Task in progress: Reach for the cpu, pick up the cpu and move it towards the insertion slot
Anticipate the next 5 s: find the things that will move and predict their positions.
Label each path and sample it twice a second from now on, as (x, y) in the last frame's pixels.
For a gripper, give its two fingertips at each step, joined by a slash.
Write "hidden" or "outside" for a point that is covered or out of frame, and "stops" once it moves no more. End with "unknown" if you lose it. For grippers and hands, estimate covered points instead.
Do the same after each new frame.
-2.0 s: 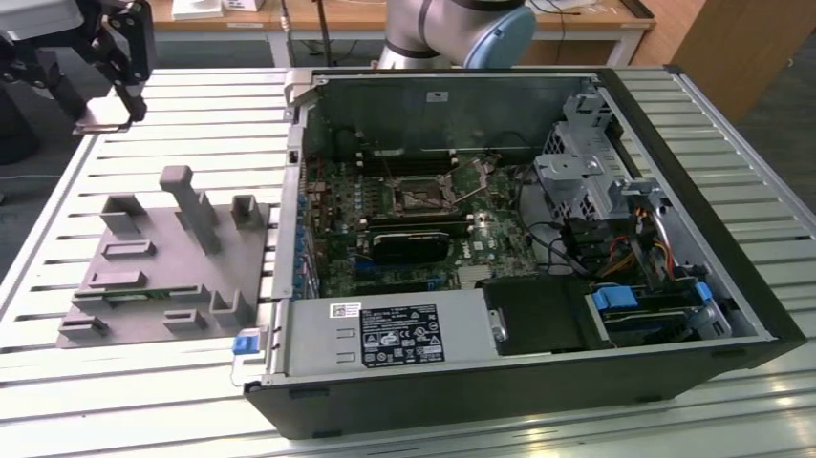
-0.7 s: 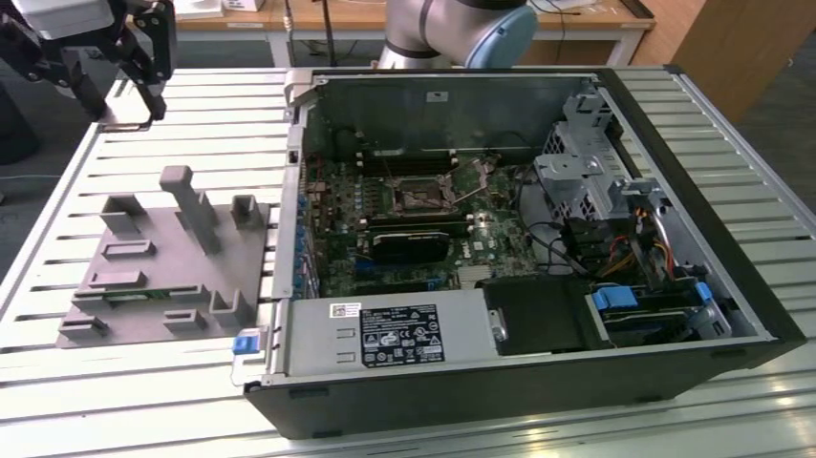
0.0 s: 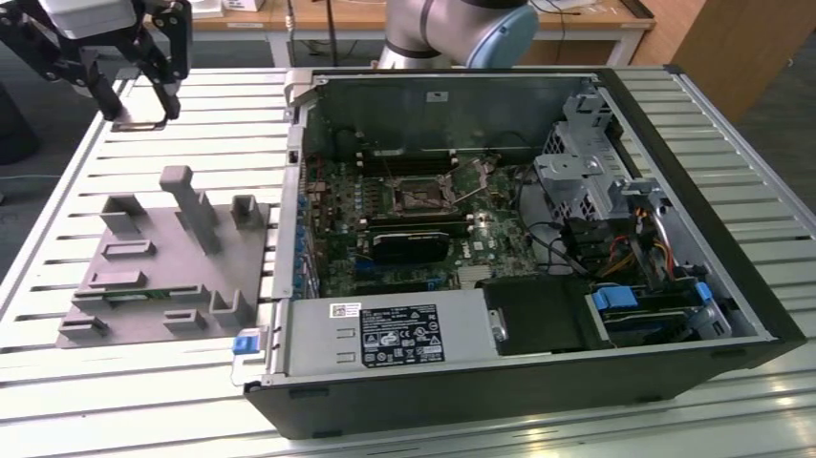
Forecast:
silver square CPU: (141, 112) (153, 112) (165, 111) (177, 110) (188, 109) (198, 109) (209, 108) (220, 108) (234, 107) (248, 105) (262, 104)
gripper: (186, 118)/(132, 118) (199, 117)/(145, 117) (211, 117)/(159, 117) (224, 116)/(171, 116) (233, 116)/(182, 116) (244, 116)/(192, 116) (254, 115)/(203, 115) (264, 115)/(213, 115) (275, 115)/(225, 115) (288, 113)/(239, 113) (304, 112)/(255, 111)

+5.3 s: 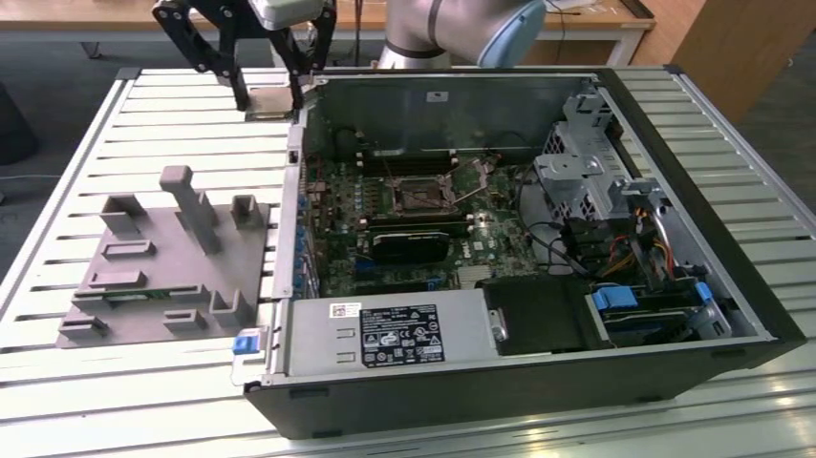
silver square CPU: (270, 103) (283, 100) (298, 98) (313, 96) (330, 95) (345, 94) (360, 93) (373, 92) (385, 92) (397, 91) (409, 91)
gripper: (314, 111)/(266, 111) (329, 108)/(281, 108) (342, 106)/(295, 106) (356, 104)/(310, 103) (371, 103)/(326, 103) (387, 102)/(342, 102) (402, 102)/(358, 102) (414, 102)/(370, 102) (426, 102)/(382, 102) (437, 102)/(394, 101) (448, 101)/(405, 101)

